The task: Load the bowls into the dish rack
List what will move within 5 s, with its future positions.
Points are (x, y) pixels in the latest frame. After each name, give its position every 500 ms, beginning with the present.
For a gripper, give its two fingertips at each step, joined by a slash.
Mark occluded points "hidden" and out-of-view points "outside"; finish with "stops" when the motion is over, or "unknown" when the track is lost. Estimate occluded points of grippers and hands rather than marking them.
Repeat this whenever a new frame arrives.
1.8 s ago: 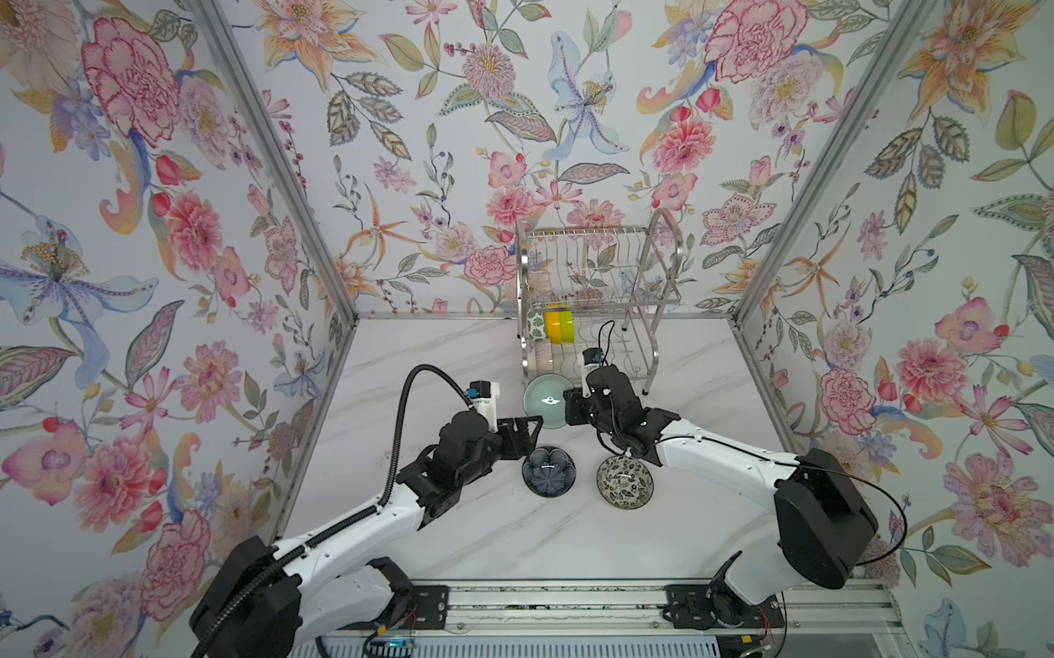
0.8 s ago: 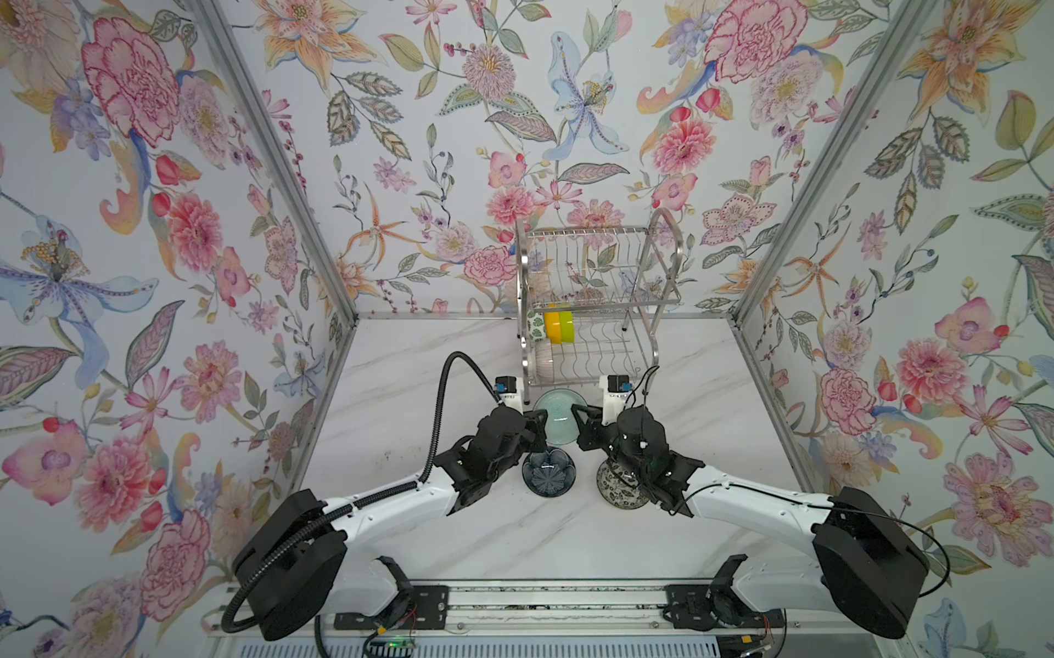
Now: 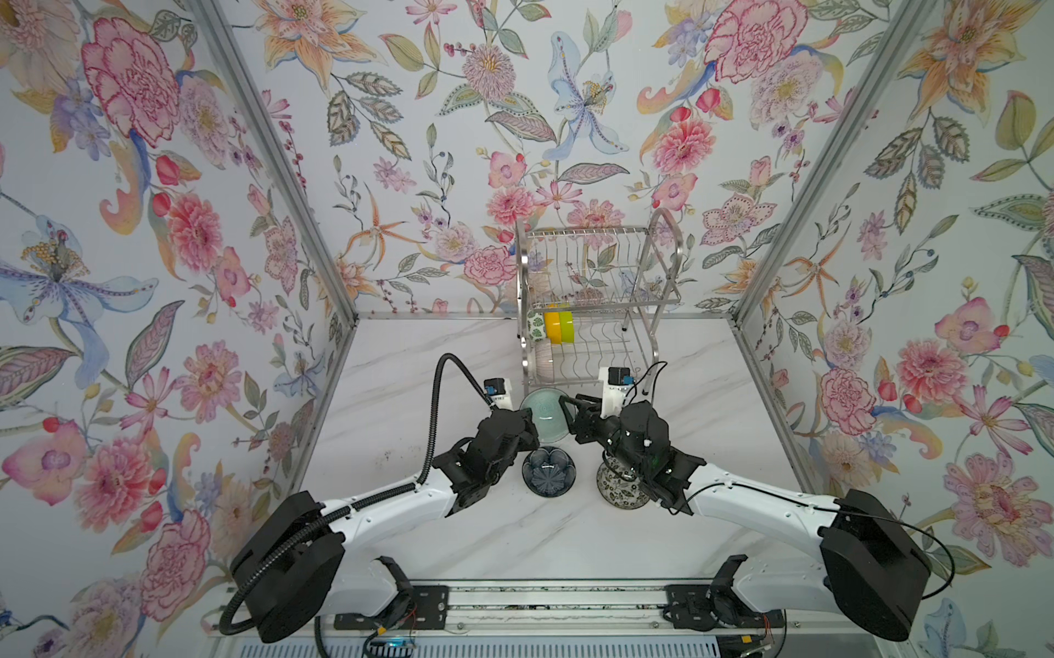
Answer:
pale green bowl: (547, 415) (529, 408) (529, 400) (536, 393) (548, 393) (552, 395) (553, 395) (553, 389) (553, 380) (571, 370) (598, 362)
robot's left gripper: (525, 411)/(531, 411) (504, 405)/(510, 404) (480, 398)/(486, 397) (513, 395)/(518, 395) (518, 391)/(524, 391) (525, 392)/(531, 393) (528, 392)/(533, 392) (526, 390)/(536, 391) (517, 388)/(563, 392) (520, 386)/(566, 396) (519, 381)/(563, 388)
robot's right gripper: (560, 399)/(575, 397) (559, 389)/(589, 389) (600, 371)/(620, 393) (605, 351)/(602, 386) (578, 364)/(570, 395) (564, 358)/(558, 381) (553, 368)/(550, 378) (551, 372)/(550, 374) (560, 362)/(560, 364) (580, 357)/(580, 358) (596, 355)/(596, 356)

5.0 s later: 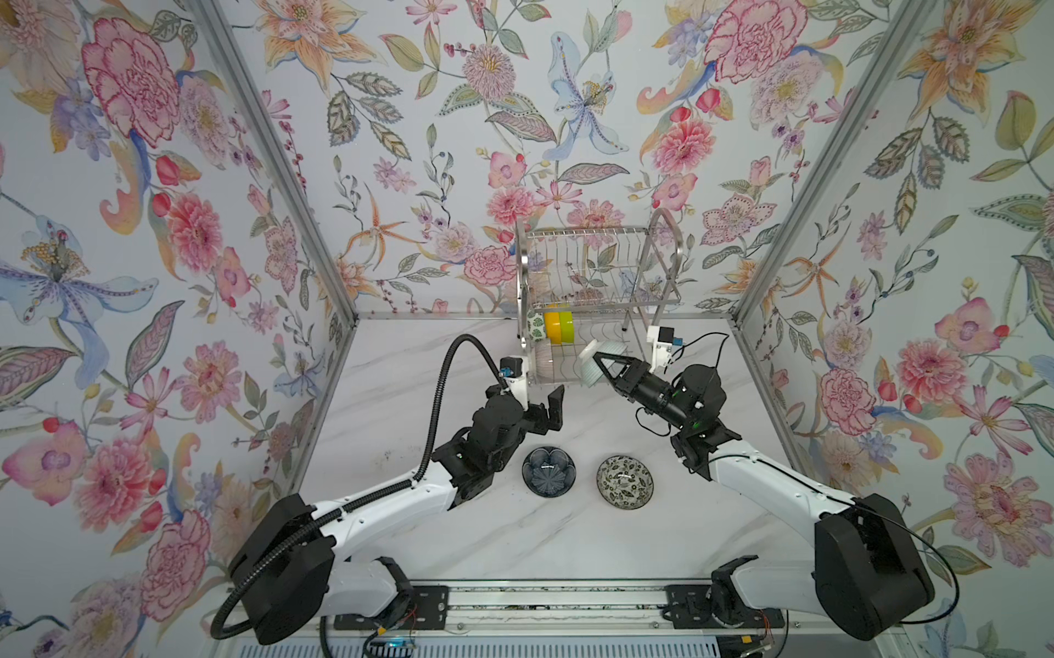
pale green bowl: (598, 362) (598, 368) (594, 370) (588, 360) (582, 356) (576, 357) (573, 359) stops
robot's left gripper: (519, 381)/(563, 388) (540, 384)/(580, 393) (539, 383)/(577, 396) (523, 384)/(562, 402) (523, 380)/(558, 404) (516, 382)/(552, 403) stops
robot's right gripper: (596, 355)/(596, 356) (592, 366)/(593, 366) (589, 370)/(589, 370) (586, 354)/(586, 354) (579, 350)/(579, 351) (574, 354)/(574, 355) (570, 354)/(570, 354) (565, 353)/(565, 354) stops

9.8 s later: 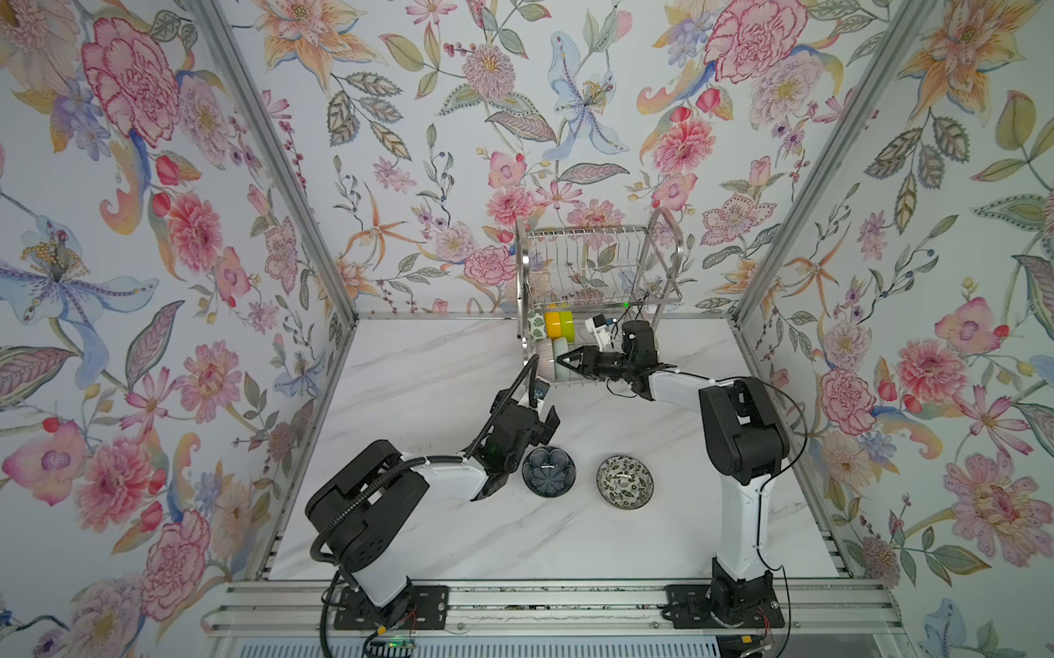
robot's left gripper: (514, 388)/(551, 407) (514, 388)/(551, 407) (514, 388)/(551, 407) (514, 388)/(551, 407) (509, 388)/(549, 404) (496, 386)/(540, 395) (528, 408)/(569, 418) (565, 424)/(606, 439) stops
robot's right gripper: (558, 359)/(562, 362) (559, 354)/(563, 357) (560, 353)/(563, 355) (564, 351)/(567, 354) (583, 359)/(589, 363) (606, 370)/(625, 378) (636, 393)/(673, 404) (632, 469)/(667, 477) (633, 488)/(650, 493) (635, 486)/(643, 489) (638, 479)/(641, 480)

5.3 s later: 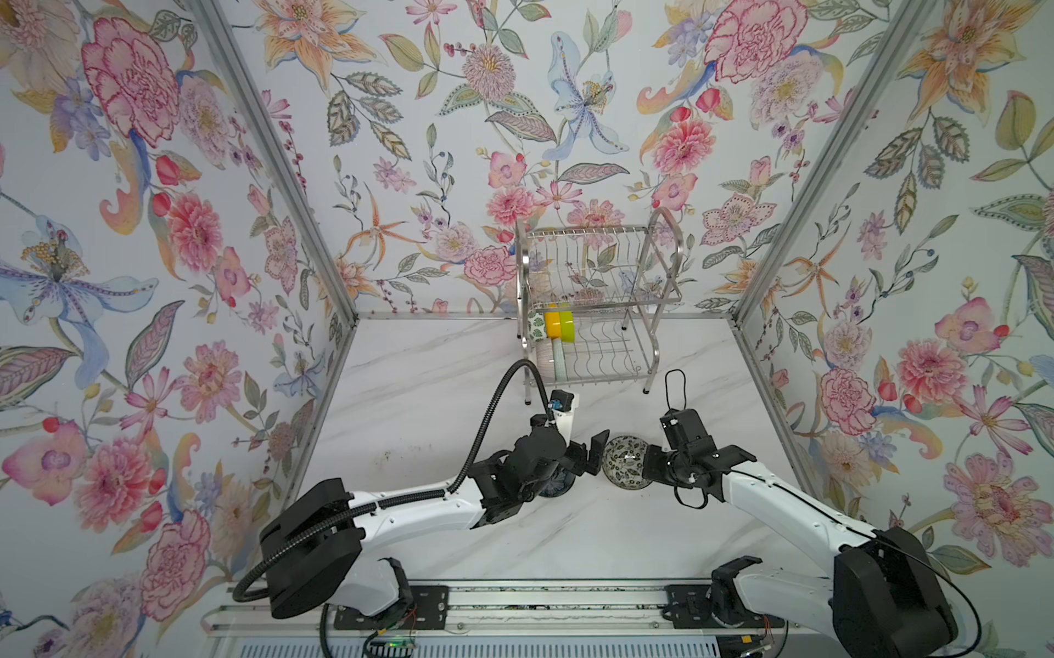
pink bowl with patterned interior: (629, 462) (624, 419) (583, 398) (557, 395) (532, 387) (525, 380) (545, 378) (549, 377) (554, 365) (575, 350) (601, 354)
robot's left gripper: (565, 416)/(608, 433) (555, 405)/(596, 417) (548, 403)/(571, 403) (541, 398)/(545, 397) (511, 396)/(515, 395) (496, 381)/(500, 380) (524, 379)/(528, 379) (525, 380)/(529, 380) (524, 378)/(542, 378) (518, 378)/(562, 384) (528, 378)/(571, 390)
robot's right gripper: (645, 466)/(648, 467) (644, 417)/(647, 418) (598, 390)/(601, 390) (576, 387)/(579, 386) (553, 380)/(578, 379) (579, 353)/(593, 378) (569, 351)/(567, 377) (557, 349)/(553, 364) (553, 354)/(553, 356) (586, 330)/(586, 332) (591, 347)/(591, 348)

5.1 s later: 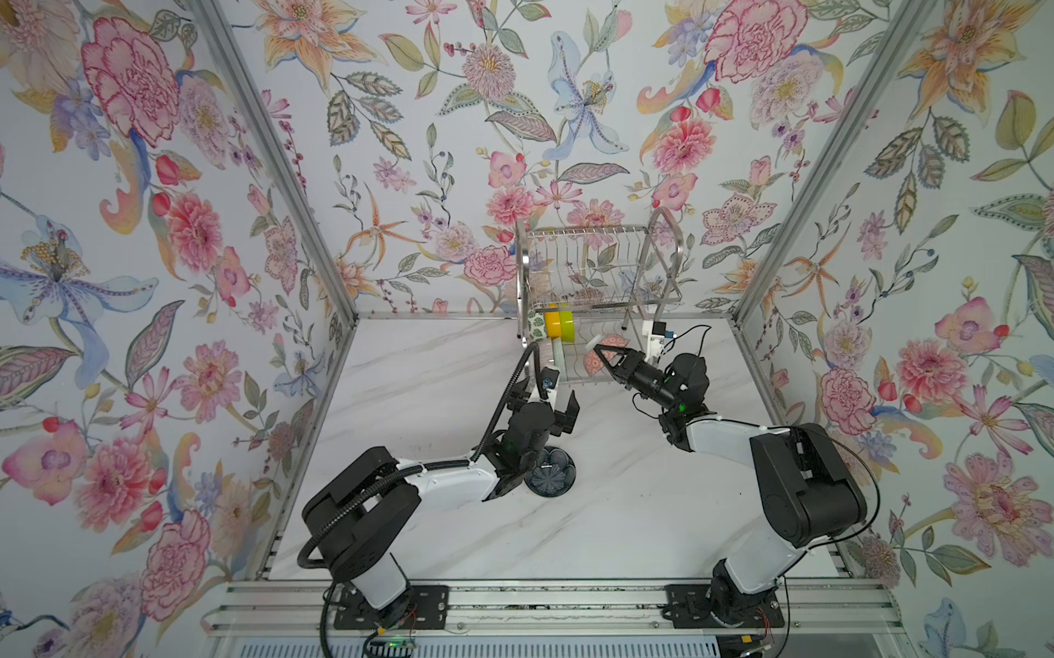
pink bowl with patterned interior: (606, 355) (603, 355) (592, 358) (585, 357) (579, 357) stops
robot's right gripper: (595, 348)/(595, 349) (592, 348)/(592, 349) (579, 352)/(580, 353) (572, 350)/(573, 350) (567, 353)/(567, 354) (563, 354)/(564, 354) (564, 354)/(567, 355) (564, 354)/(568, 356) (566, 354)/(571, 355) (569, 355)/(576, 358) (576, 356)/(588, 361)

